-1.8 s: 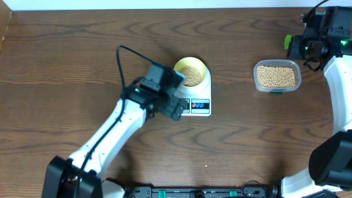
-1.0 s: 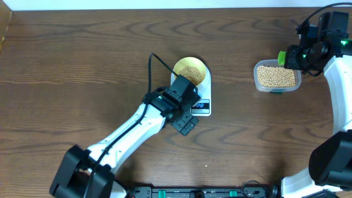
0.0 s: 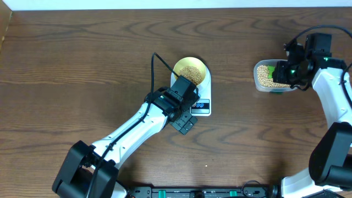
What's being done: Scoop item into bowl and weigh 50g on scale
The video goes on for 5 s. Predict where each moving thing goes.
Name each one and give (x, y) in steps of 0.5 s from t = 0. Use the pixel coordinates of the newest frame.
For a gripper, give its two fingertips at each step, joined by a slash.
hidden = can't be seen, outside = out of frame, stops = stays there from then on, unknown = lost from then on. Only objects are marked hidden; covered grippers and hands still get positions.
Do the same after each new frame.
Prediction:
green plastic scoop: (274, 73) (278, 73) (287, 67) (290, 63) (279, 58) (251, 54) (221, 51) (200, 55) (195, 55) (196, 54) (205, 49)
robot's right gripper: (274, 74)/(274, 74) (275, 76)/(275, 76) (293, 69)/(293, 69) (296, 67)/(296, 67) (287, 63)/(287, 63) (256, 57)/(256, 57) (227, 54)/(227, 54) (208, 59)/(208, 59) (204, 60)/(204, 60) (206, 61)/(206, 61) (209, 54)/(209, 54)

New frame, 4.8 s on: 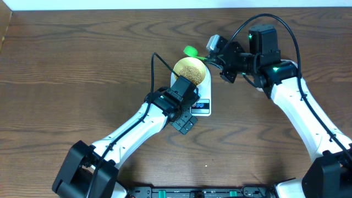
green plastic scoop: (196, 54) (218, 41) (239, 30) (251, 29) (257, 27) (261, 23) (265, 30) (263, 35) (262, 44) (270, 57) (278, 67)
robot's left gripper: (170, 106)/(189, 123) (170, 106)/(189, 123) (171, 105)/(189, 123) (159, 80)/(183, 91) (102, 45)/(130, 44) (105, 54)/(132, 54) (150, 90)/(173, 101) (168, 101)/(188, 117) (171, 106)/(190, 123) stops
robot's right gripper: (207, 59)/(207, 59) (217, 46)/(217, 46) (247, 37)/(247, 37) (253, 37)/(253, 37) (260, 34)/(260, 34) (262, 31)/(262, 31) (265, 37)/(265, 37) (264, 42)/(264, 42) (263, 50)/(263, 50) (268, 67)/(268, 67) (281, 70)/(281, 70)

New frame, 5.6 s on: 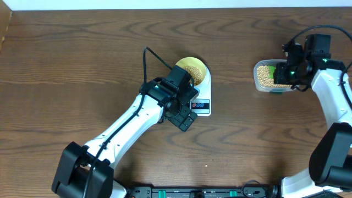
green plastic scoop: (275, 72) (277, 68) (279, 69) (277, 68) (275, 65) (267, 58) (237, 56) (212, 60) (198, 61) (193, 65) (194, 64)
robot's right gripper: (276, 75)/(276, 75) (280, 70)/(280, 70) (281, 71)/(281, 71) (281, 71)/(281, 71) (280, 68)/(280, 68) (273, 61)/(273, 61) (246, 58)/(246, 58) (216, 63)/(216, 63) (203, 66)/(203, 66) (202, 68)/(202, 68) (202, 69)/(202, 69)

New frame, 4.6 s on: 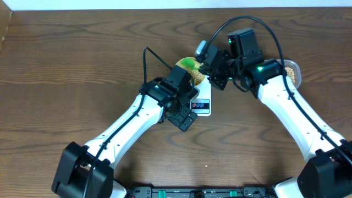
green plastic scoop: (193, 65) (196, 62) (208, 48) (231, 22) (245, 7) hidden hidden hidden hidden (276, 45) (280, 53)
robot's left gripper: (171, 106)/(190, 123) (171, 106)/(190, 123) (171, 106)/(190, 123) (171, 106)/(190, 123) (171, 106)/(190, 123) (171, 106)/(190, 123) (169, 86)/(190, 100) (123, 63)/(147, 63) (124, 62)/(148, 61) (124, 62)/(148, 61) (142, 86)/(166, 91)
robot's right gripper: (201, 70)/(201, 70) (203, 69)/(203, 69) (218, 52)/(218, 52) (242, 28)/(242, 28) outside outside outside outside outside (278, 50)/(278, 50) (290, 50)/(290, 50)

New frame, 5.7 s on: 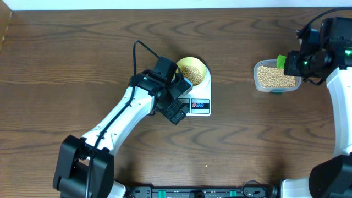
green plastic scoop: (284, 63) (279, 70) (276, 73) (275, 74) (277, 73) (281, 71) (270, 64) (248, 54) (225, 44) (207, 49) (203, 49)
robot's right gripper: (286, 65)/(286, 65) (281, 71)/(281, 71) (277, 76)/(277, 76) (277, 77)/(277, 77) (275, 75)/(275, 75) (287, 74)/(287, 74) (291, 70)/(291, 70) (272, 55)/(272, 55) (232, 50)/(232, 50) (216, 55)/(216, 55) (211, 55)/(211, 55)

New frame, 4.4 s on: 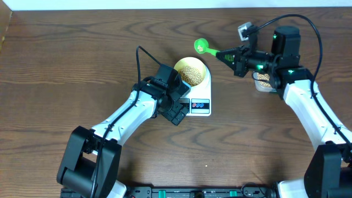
green plastic scoop: (208, 50) (203, 48) (200, 50) (200, 50) (200, 50) (206, 45) (230, 52) (255, 60) (280, 68) (287, 65) (294, 62)
robot's left gripper: (166, 100)/(183, 116) (166, 100)/(183, 116) (166, 100)/(183, 116) (166, 100)/(183, 116) (166, 100)/(183, 116) (166, 100)/(183, 116) (166, 100)/(183, 116) (166, 99)/(184, 115) (166, 99)/(184, 115) (156, 89)/(177, 102) (102, 54)/(127, 53)
robot's right gripper: (217, 55)/(217, 55) (213, 55)/(213, 55) (210, 55)/(210, 55) (210, 55)/(210, 55) (210, 55)/(210, 55) (217, 50)/(217, 50) (258, 49)/(258, 49) (274, 60)/(274, 60) (285, 71)/(285, 71) (292, 63)/(292, 63) (300, 64)/(300, 64)

